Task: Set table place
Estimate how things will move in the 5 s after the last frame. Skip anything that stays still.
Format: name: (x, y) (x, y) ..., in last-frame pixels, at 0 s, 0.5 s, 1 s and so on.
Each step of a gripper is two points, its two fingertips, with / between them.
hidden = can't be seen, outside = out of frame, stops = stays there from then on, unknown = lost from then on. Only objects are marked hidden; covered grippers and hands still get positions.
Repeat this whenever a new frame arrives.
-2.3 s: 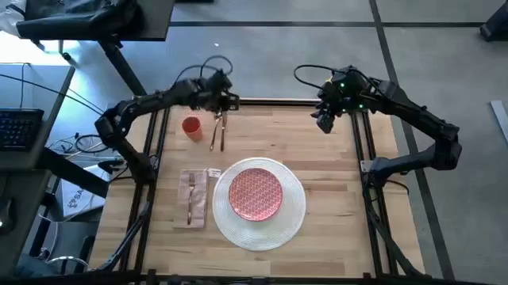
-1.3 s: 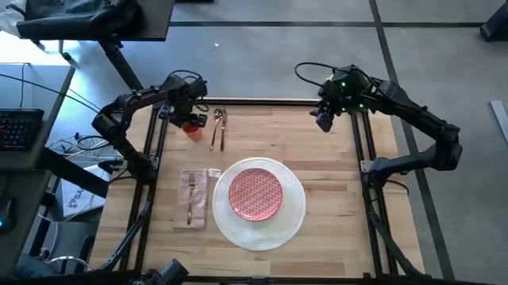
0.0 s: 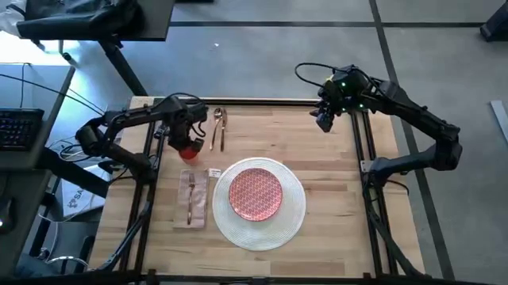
copper spoon: (215, 130) (215, 130) (215, 130) (215, 130) (215, 130) (215, 129) (230, 111) (253, 96) (265, 98) (269, 105) (275, 101)
left gripper: (179, 150)/(196, 154) (189, 129)/(205, 132) (198, 108)/(214, 111) (203, 114)/(216, 116) (207, 120)/(218, 122) (212, 123)/(218, 125) (228, 106)/(231, 106) (253, 98)/(255, 96) (266, 104)/(267, 100) (270, 111)/(271, 107) (271, 121)/(271, 105)
right gripper: (326, 132)/(310, 114) (326, 132)/(310, 114) (326, 132)/(310, 114) (327, 133)/(311, 115) (328, 133)/(313, 116) (333, 133)/(316, 115) (328, 135)/(309, 115) (310, 139)/(289, 118) (298, 141)/(278, 119) (291, 142)/(272, 120) (286, 120)/(281, 116)

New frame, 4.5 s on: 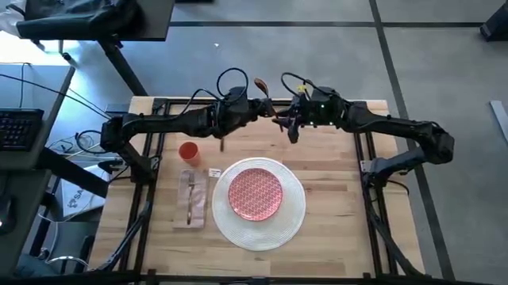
copper spoon: (269, 105) (275, 101) (298, 141) (293, 183) (294, 185) (295, 187) (295, 191) (295, 195) stops
left gripper: (270, 111)/(271, 107) (271, 121)/(271, 105) (242, 129)/(246, 112) (227, 149)/(234, 133) (220, 166)/(231, 150) (220, 169)/(231, 153) (220, 169)/(231, 153) (221, 169)/(232, 153) (221, 170)/(232, 154) (227, 146)/(237, 135) (228, 136)/(236, 129)
right gripper: (291, 142)/(272, 120) (286, 120)/(281, 116) (308, 153)/(305, 150) (298, 195)/(296, 191) (300, 199)/(297, 196) (299, 200)/(297, 197) (298, 202)/(295, 200) (296, 205)/(293, 203) (298, 205)/(288, 203) (303, 192)/(293, 185) (310, 168)/(302, 159)

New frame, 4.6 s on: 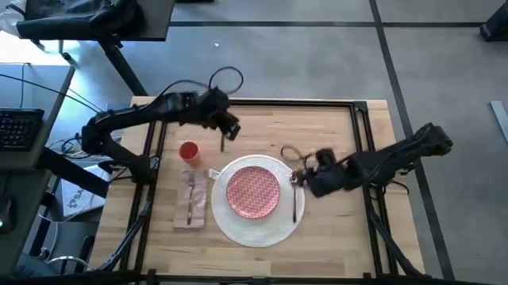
copper knife: (223, 130) (225, 130) (227, 130) (241, 134) (255, 142) (256, 146) (258, 145) (261, 143) (264, 141) (265, 141) (272, 138)
left gripper: (229, 139)/(238, 130) (228, 135)/(235, 129) (227, 130)/(232, 129) (241, 131)/(244, 131) (251, 139)/(255, 138) (248, 146)/(252, 144) (256, 147)/(259, 144) (260, 146)/(263, 143) (259, 143)/(263, 140) (265, 152)/(271, 146) (268, 156)/(275, 148)
right gripper: (304, 188)/(294, 180) (311, 163)/(303, 153) (319, 137)/(312, 126) (317, 122)/(311, 109) (299, 129)/(294, 116) (279, 140)/(277, 125) (270, 145)/(269, 130) (270, 148)/(268, 134) (273, 146)/(271, 134) (274, 147)/(271, 134) (276, 148)/(274, 137)

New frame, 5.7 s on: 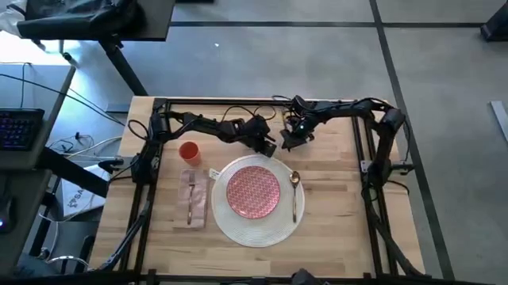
copper knife: (286, 131) (286, 130) (283, 131) (283, 131) (283, 131) (283, 131) (283, 131) (283, 131) (284, 134) (286, 147) (287, 147)
left gripper: (270, 157)/(276, 146) (273, 154)/(278, 141) (275, 153)/(279, 141) (275, 153)/(279, 141) (273, 148)/(278, 136) (273, 149)/(278, 137) (275, 150)/(280, 138) (278, 148)/(281, 140) (284, 151)/(288, 145) (289, 158)/(292, 154) (287, 154)/(291, 151)
right gripper: (285, 148)/(282, 134) (287, 137)/(284, 125) (283, 139)/(281, 127) (280, 148)/(280, 135) (283, 143)/(282, 131) (283, 143)/(283, 130) (282, 143)/(283, 130) (287, 137)/(288, 124) (296, 143)/(296, 131) (302, 149)/(301, 136) (291, 149)/(293, 136)

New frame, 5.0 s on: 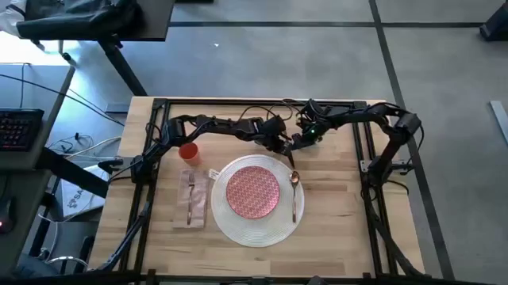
copper knife: (287, 147) (288, 147) (289, 147) (289, 146) (290, 147) (293, 148) (295, 152) (294, 157) (291, 158) (288, 156) (287, 153)
left gripper: (287, 154)/(291, 151) (289, 154)/(292, 151) (291, 156)/(294, 152) (291, 158)/(295, 151) (288, 158)/(293, 149) (275, 156)/(284, 145) (273, 159)/(283, 149) (271, 164)/(283, 154) (271, 168)/(283, 157) (272, 163)/(282, 155) (274, 164)/(283, 154)
right gripper: (291, 149)/(293, 136) (289, 149)/(291, 136) (290, 149)/(292, 137) (294, 151)/(294, 142) (298, 152)/(295, 147) (301, 155)/(298, 151) (304, 158)/(302, 154) (307, 161)/(305, 157) (308, 160)/(305, 156) (315, 162)/(305, 158) (316, 164)/(304, 161)

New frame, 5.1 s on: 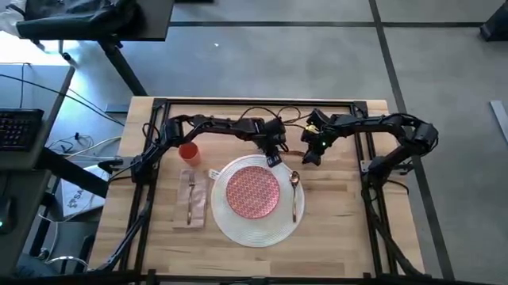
left gripper: (275, 165)/(283, 154) (283, 164)/(293, 150) (287, 164)/(296, 150) (289, 165)/(298, 151) (291, 166)/(299, 152) (292, 166)/(300, 152) (289, 165)/(298, 152) (279, 161)/(291, 149) (275, 160)/(287, 148) (272, 162)/(286, 151) (271, 165)/(286, 154)
right gripper: (316, 165)/(304, 162) (313, 150)/(306, 146) (307, 154)/(304, 143) (302, 157)/(301, 144) (300, 157)/(300, 144) (301, 156)/(299, 147) (303, 158)/(299, 153) (303, 160)/(299, 156) (305, 163)/(301, 158) (306, 165)/(302, 160) (307, 167)/(302, 162)

